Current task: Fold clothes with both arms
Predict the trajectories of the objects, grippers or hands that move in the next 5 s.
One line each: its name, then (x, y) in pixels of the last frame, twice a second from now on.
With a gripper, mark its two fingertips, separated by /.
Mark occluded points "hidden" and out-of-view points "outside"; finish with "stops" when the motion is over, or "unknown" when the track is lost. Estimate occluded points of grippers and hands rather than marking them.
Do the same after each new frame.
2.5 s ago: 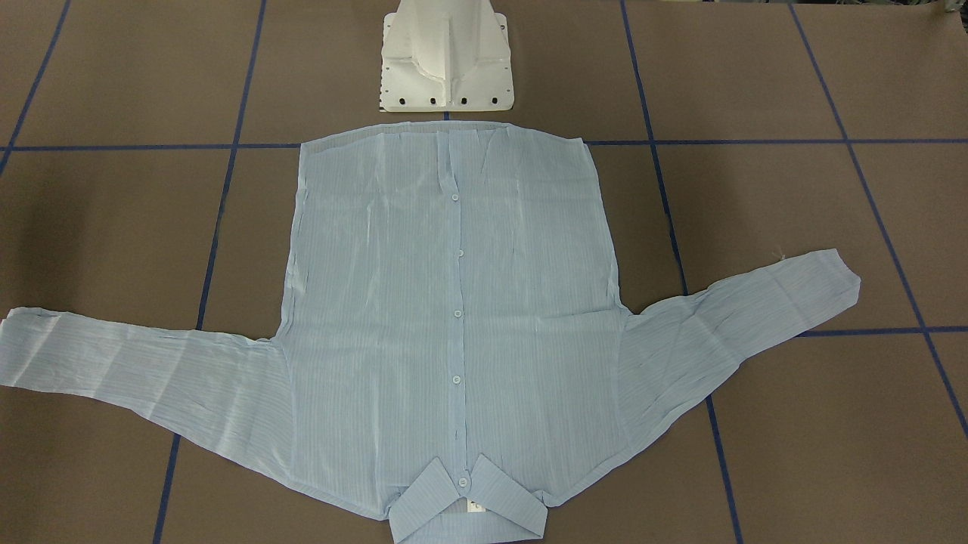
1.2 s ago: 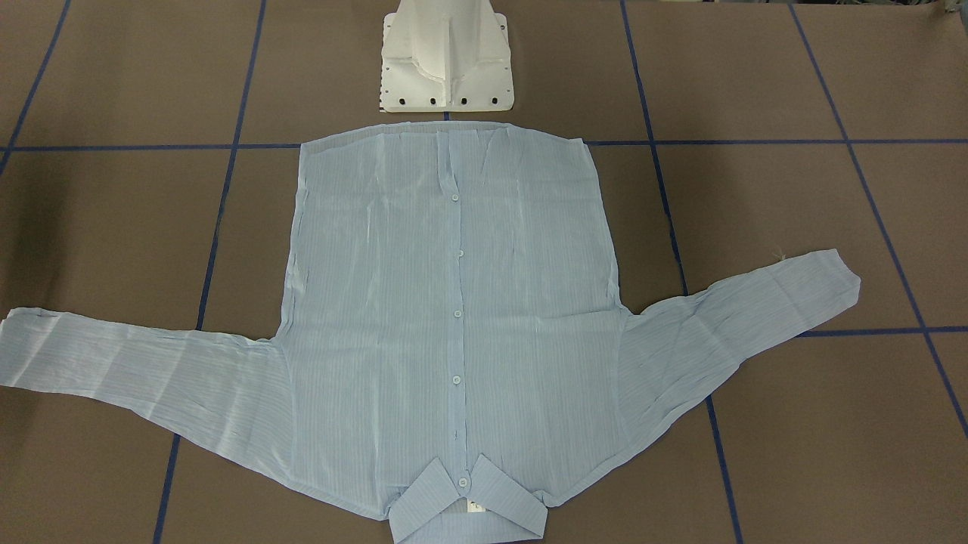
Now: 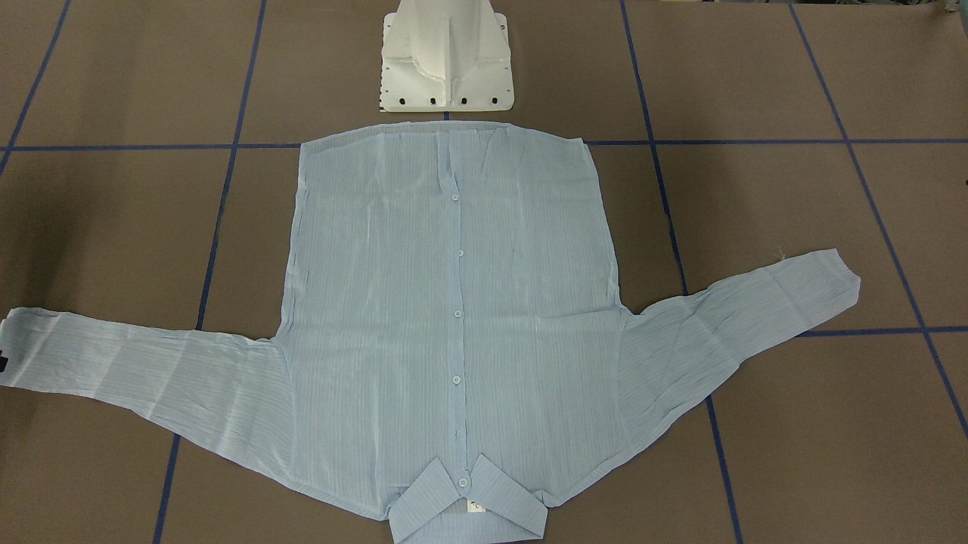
robot's right gripper: (6, 364)/outside (4, 363)/outside (3, 364)/outside outside outside outside outside (1, 384)/outside (9, 379)/outside (8, 378)/outside (3, 376)/(0, 375)

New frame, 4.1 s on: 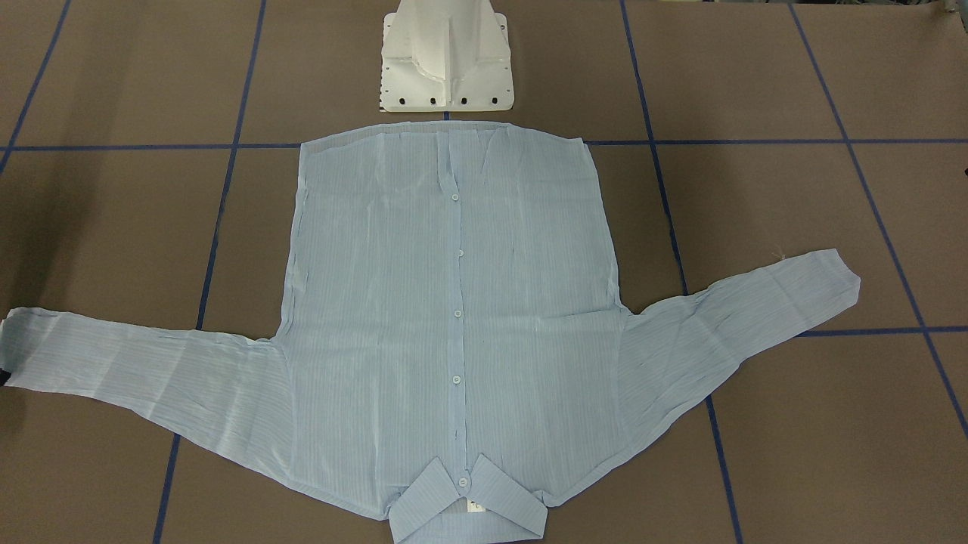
light blue button-up shirt: (449, 328) (449, 328) (452, 328) (459, 328) (466, 328) (474, 327) (484, 325) stops
robot's left gripper: outside outside outside outside outside/(966, 174) outside/(964, 169) outside/(964, 171) outside/(961, 173) outside/(922, 211) (924, 269)/(876, 257) (884, 276)/(847, 266)
robot's right gripper: (7, 379)/outside (7, 378)/outside (3, 374)/(2, 374) (15, 371)/(14, 370) (148, 360)/(147, 360) (351, 358)/(350, 357) (518, 339)/(515, 337) (550, 338)/(516, 323) (573, 324)/(525, 303) (547, 301)/(501, 281) (534, 295)/(489, 276)

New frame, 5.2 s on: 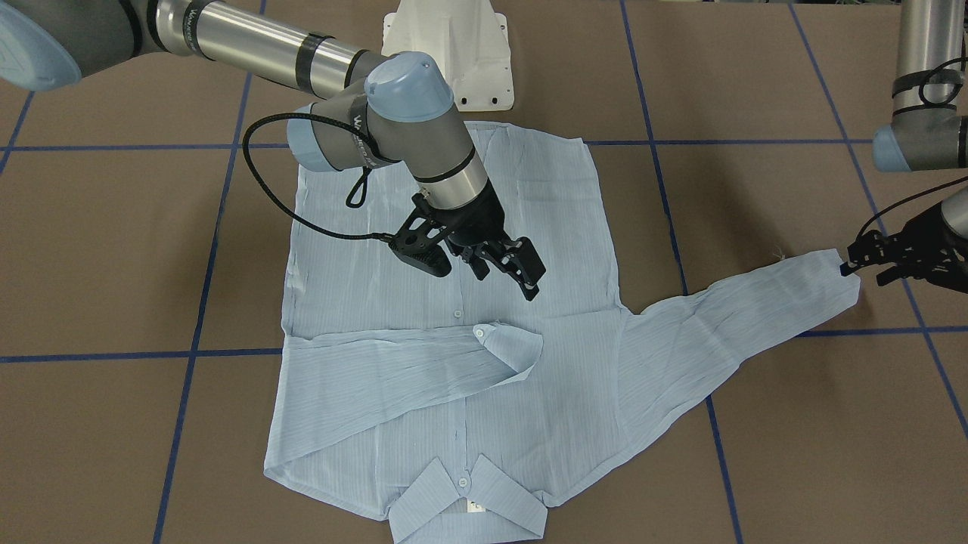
light blue button-up shirt: (484, 325) (484, 325) (483, 325) (481, 325) (477, 325) (464, 325) (459, 324) stops
robot's left gripper: (877, 282)/(842, 272) (871, 289)/(839, 280) (863, 289)/(836, 281) (836, 283)/(835, 283) (759, 297)/(759, 297) (563, 287)/(562, 287) (405, 296)/(404, 296) (382, 289)/(351, 287) (429, 246)/(378, 236) (487, 235)/(444, 226) (501, 239)/(459, 232)
robot's right gripper: (532, 296)/(487, 277) (529, 297)/(484, 279) (528, 298)/(483, 280) (525, 298)/(480, 280) (424, 315)/(382, 297) (337, 335)/(297, 315) (289, 342)/(249, 322) (272, 340)/(233, 320) (299, 280)/(262, 263) (310, 193)/(277, 177) (317, 161)/(285, 144)

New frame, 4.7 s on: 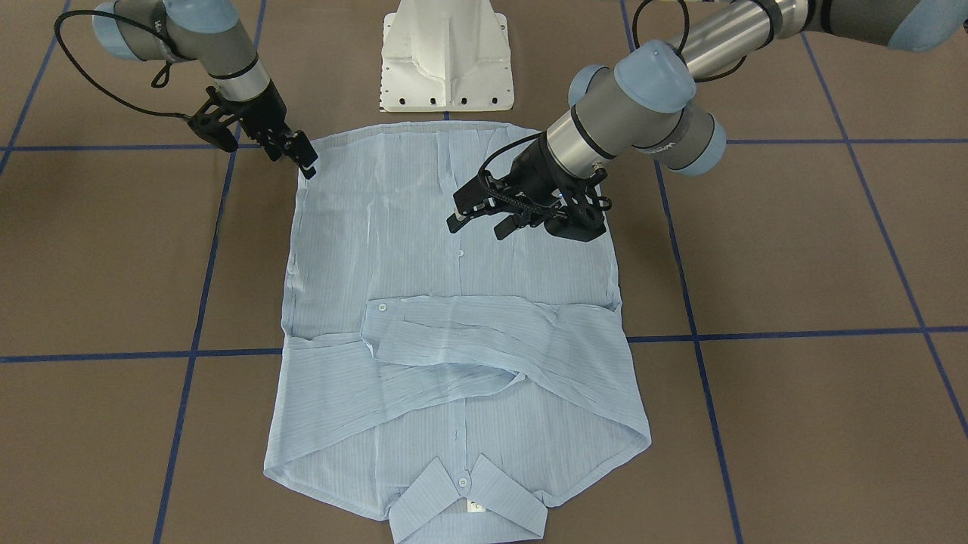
robot's left gripper: (494, 237)/(451, 228) (503, 239)/(460, 232) (505, 240)/(463, 234) (510, 242)/(469, 236) (525, 241)/(487, 238) (547, 203)/(510, 204) (593, 170)/(556, 176) (595, 156)/(564, 162) (589, 149)/(565, 154) (593, 149)/(576, 154) (581, 145)/(581, 145)
robot's right gripper: (312, 177)/(280, 161) (318, 158)/(287, 142) (319, 155)/(298, 144) (306, 154)/(306, 154) (311, 145)/(311, 145) stops

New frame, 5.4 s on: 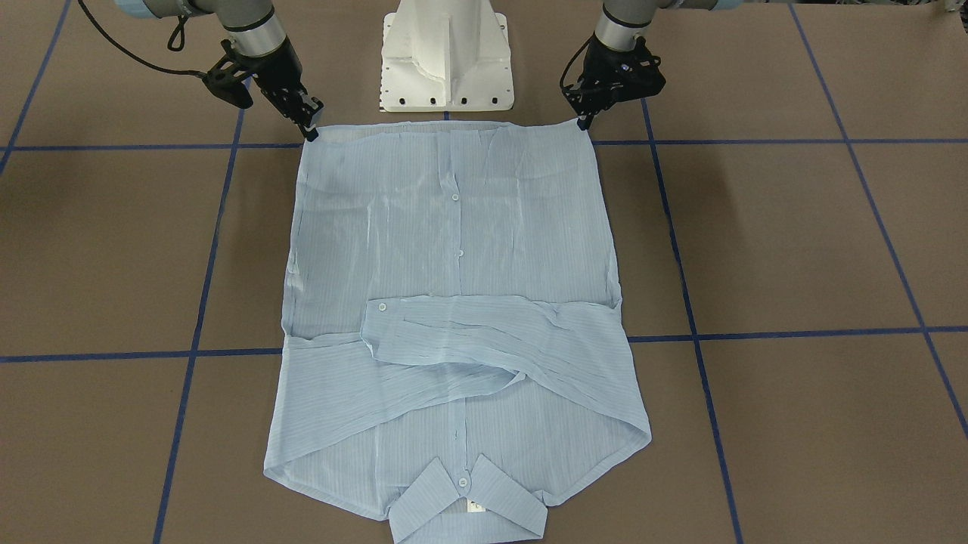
light blue button-up shirt: (455, 322) (455, 304) (456, 326) (457, 352) (457, 366) (458, 376) (458, 382) stops
robot's left gripper: (581, 130)/(581, 130) (577, 89)/(577, 89) (583, 103)/(583, 103) (621, 190)/(621, 190) (644, 283)/(644, 283) (647, 372)/(647, 372) (657, 416)/(657, 416) (660, 423)/(660, 423) (661, 422)/(660, 423) (672, 417)/(644, 425) (680, 411)/(643, 420)
robot's right gripper: (314, 139)/(314, 139) (311, 106)/(311, 106) (290, 120)/(289, 120) (270, 199)/(269, 199) (265, 288)/(264, 288) (262, 391)/(262, 391) (267, 436)/(267, 436) (269, 440)/(269, 440) (277, 443)/(273, 439) (290, 426)/(250, 394) (295, 336)/(262, 308)

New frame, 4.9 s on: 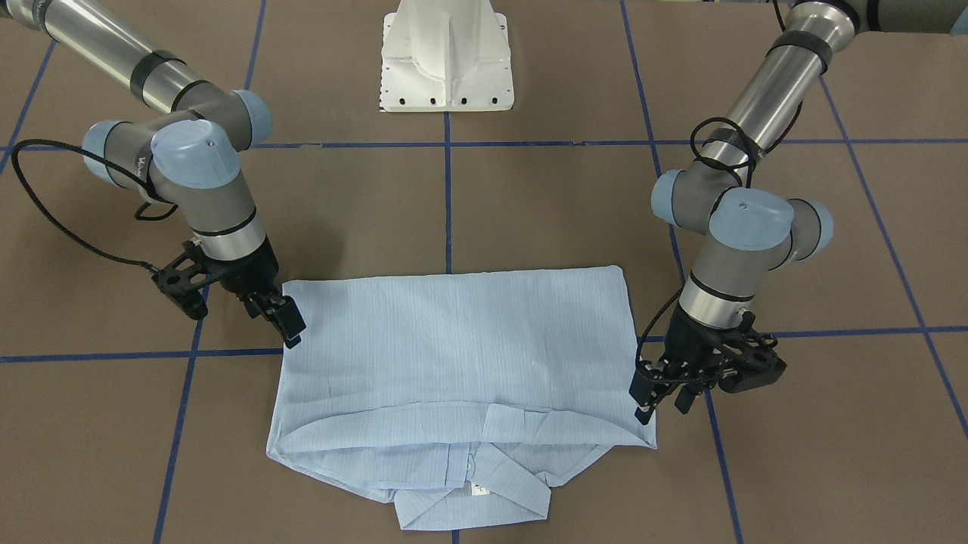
light blue button-up shirt: (458, 385) (458, 385) (455, 380) (446, 365) (435, 344) (411, 291) (387, 237) (380, 221) stops
robot's left gripper: (679, 411)/(642, 420) (681, 409)/(644, 418) (683, 408)/(646, 417) (686, 406)/(649, 415) (683, 404)/(646, 413) (657, 355)/(623, 360) (630, 301)/(599, 305) (587, 238)/(559, 244) (546, 222)/(518, 232) (540, 229)/(518, 237) (553, 277)/(551, 278)
robot's right gripper: (294, 344)/(260, 316) (305, 305)/(273, 280) (302, 300)/(284, 285) (296, 279)/(295, 278) (297, 201)/(297, 201) (329, 87)/(329, 86) (345, 57)/(327, 43) (325, 132)/(300, 102) (307, 193)/(282, 161) (304, 204)/(279, 171) (308, 202)/(283, 171)

